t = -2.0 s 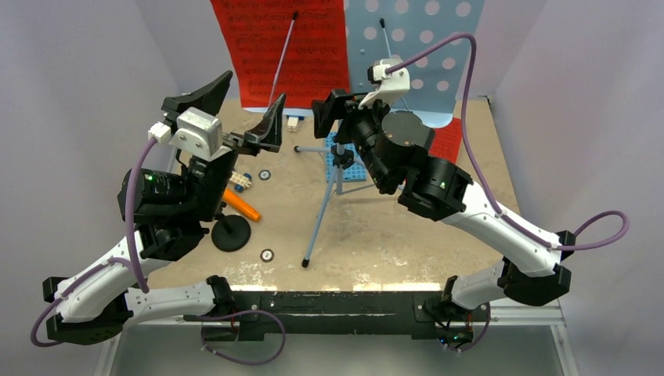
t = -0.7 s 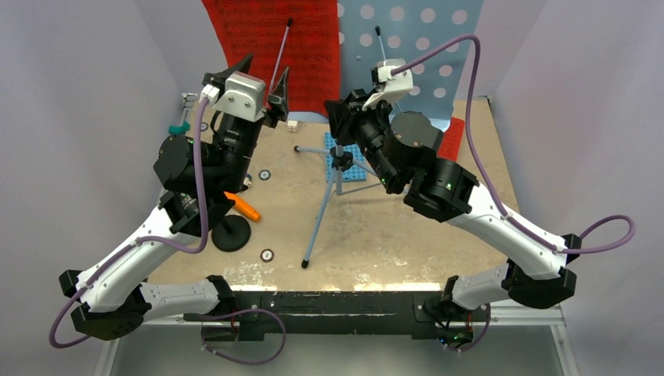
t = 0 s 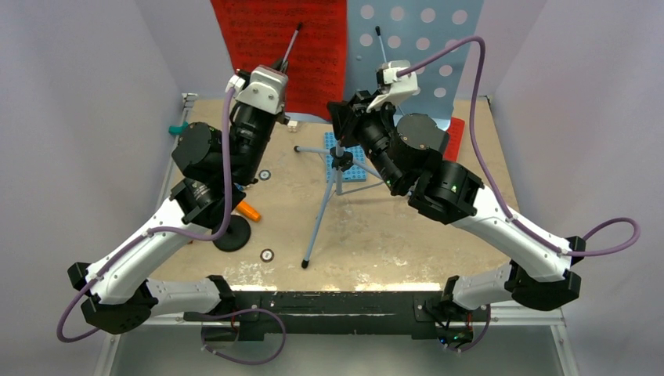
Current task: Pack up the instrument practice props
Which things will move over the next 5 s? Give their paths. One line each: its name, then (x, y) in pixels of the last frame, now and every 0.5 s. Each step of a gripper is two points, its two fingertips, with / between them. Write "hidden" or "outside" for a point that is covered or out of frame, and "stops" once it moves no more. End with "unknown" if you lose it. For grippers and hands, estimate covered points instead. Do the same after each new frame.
red sheet music page: (283, 56) (278, 56) (318, 63) (392, 97) (382, 166) (392, 218) (423, 218) (440, 140) (433, 121) (420, 140) (424, 142)
light blue tripod music stand: (343, 98) (342, 98) (331, 99) stops
robot's left gripper: (285, 58)/(288, 59) (278, 63)/(278, 63) (268, 67)/(268, 67) (267, 66)/(267, 66) (227, 57)/(281, 76) (179, 94)/(226, 110) (205, 128)/(240, 142) (190, 153)/(217, 164) (195, 159)/(224, 166) (217, 171)/(244, 177) (220, 178)/(246, 183)
robot's right gripper: (331, 100)/(335, 100) (333, 102)/(333, 102) (360, 120)/(360, 120) (420, 177)/(420, 177) (389, 232)/(389, 232) (377, 228)/(377, 228) (414, 182)/(414, 182) (452, 88)/(452, 88) (446, 89)/(446, 89) (430, 156)/(430, 156) (436, 155)/(436, 155)

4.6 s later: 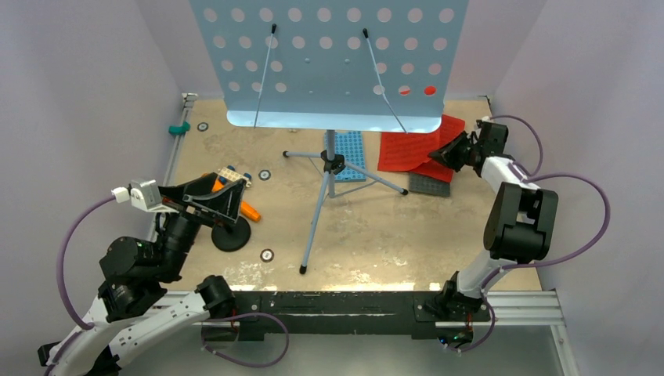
robot's left gripper: (218, 172)/(245, 178) (220, 178)/(246, 183) (221, 179)/(247, 184) (225, 181)/(250, 185) (232, 185)/(258, 189) (237, 186)/(264, 189) (277, 172)/(307, 186) (302, 134)/(335, 153) (326, 111)/(356, 126) (333, 112)/(340, 114) (332, 113)/(339, 116)
robot's right gripper: (430, 155)/(430, 155) (436, 156)/(436, 156) (438, 156)/(447, 168) (442, 152)/(443, 153) (435, 169)/(436, 170) (433, 134)/(443, 146) (397, 169)/(408, 172) (387, 189)/(398, 188) (383, 200)/(394, 197) (382, 201)/(393, 198) (370, 197)/(380, 194)

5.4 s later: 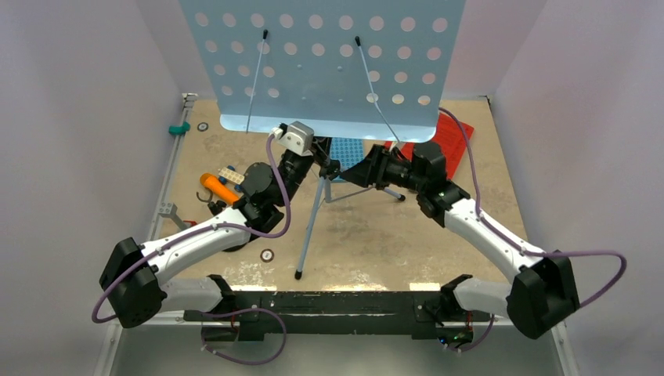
robot's right gripper: (341, 175)/(351, 175) (330, 172)/(338, 173) (328, 180)/(336, 181) (326, 176)/(330, 177) (332, 177)/(333, 177) (329, 172)/(331, 171) (328, 169)/(329, 168) (339, 181)/(361, 159) (327, 212)/(348, 194) (335, 196)/(344, 199) (330, 176)/(332, 187)

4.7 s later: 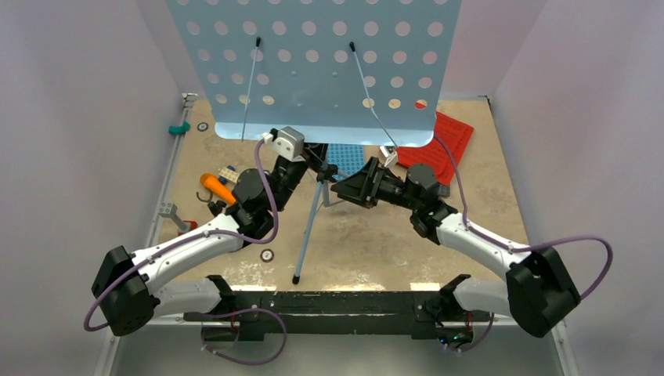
robot's left gripper: (325, 123)/(332, 127) (324, 124)/(331, 128) (324, 124)/(331, 128) (324, 124)/(331, 128) (328, 125)/(335, 129) (328, 125)/(334, 129) (329, 125)/(335, 128) (331, 124)/(337, 128) (332, 125)/(338, 129) (329, 128)/(338, 134) (325, 137)/(348, 151)
robot's right gripper: (332, 187)/(338, 193) (328, 173)/(329, 184) (327, 175)/(327, 180) (326, 175)/(329, 177) (328, 177)/(334, 178) (332, 176)/(332, 176) (331, 174)/(331, 174) (333, 178)/(341, 169) (347, 192)/(371, 174) (349, 195)/(368, 181) (355, 195)/(375, 182)

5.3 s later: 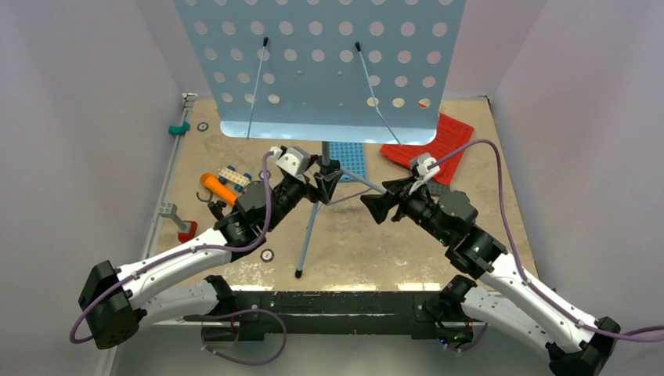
light blue tripod music stand: (323, 108) (323, 108) (323, 108) (323, 108) (322, 108) (321, 106) (333, 113) (345, 119) (349, 122) (355, 124) (357, 125)
robot's left gripper: (319, 156)/(342, 171) (312, 191)/(333, 205) (301, 205)/(322, 216) (301, 209)/(320, 220) (304, 212)/(323, 222) (300, 211)/(319, 221) (288, 207)/(313, 215) (297, 200)/(322, 209) (301, 197)/(325, 208) (313, 197)/(335, 211) (332, 209)/(347, 224)
robot's right gripper: (362, 196)/(382, 183) (364, 181)/(380, 170) (345, 149)/(353, 127) (333, 128)/(334, 105) (319, 140)/(316, 118) (308, 133)/(307, 127) (317, 142)/(316, 135) (323, 149)/(323, 142) (327, 153)/(328, 146) (331, 154)/(333, 149) (334, 156)/(336, 151)

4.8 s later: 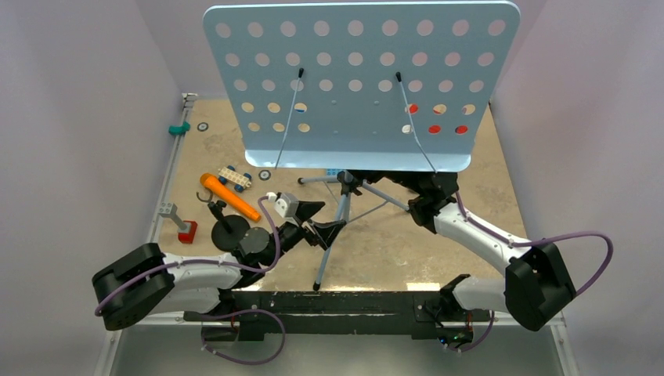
light blue tripod music stand: (358, 125) (354, 125) (350, 125) (344, 124) (336, 122) (331, 120) (329, 119) (328, 118) (331, 119) (341, 122) (351, 124)
robot's left gripper: (326, 203)/(345, 221) (344, 219)/(346, 221) (335, 215)/(338, 218) (334, 213)/(336, 216) (330, 213)/(333, 215) (325, 209)/(328, 211) (325, 209)/(328, 211) (325, 208)/(327, 211) (322, 204)/(328, 209) (315, 197)/(332, 209) (322, 190)/(342, 204)
robot's right gripper: (333, 156)/(335, 150) (333, 157)/(334, 151) (326, 155)/(329, 148) (323, 156)/(326, 149) (323, 169)/(326, 162) (322, 184)/(330, 165) (324, 159)/(331, 134) (318, 149)/(318, 141) (319, 143)/(319, 139) (326, 152)/(327, 147) (337, 153)/(339, 147)

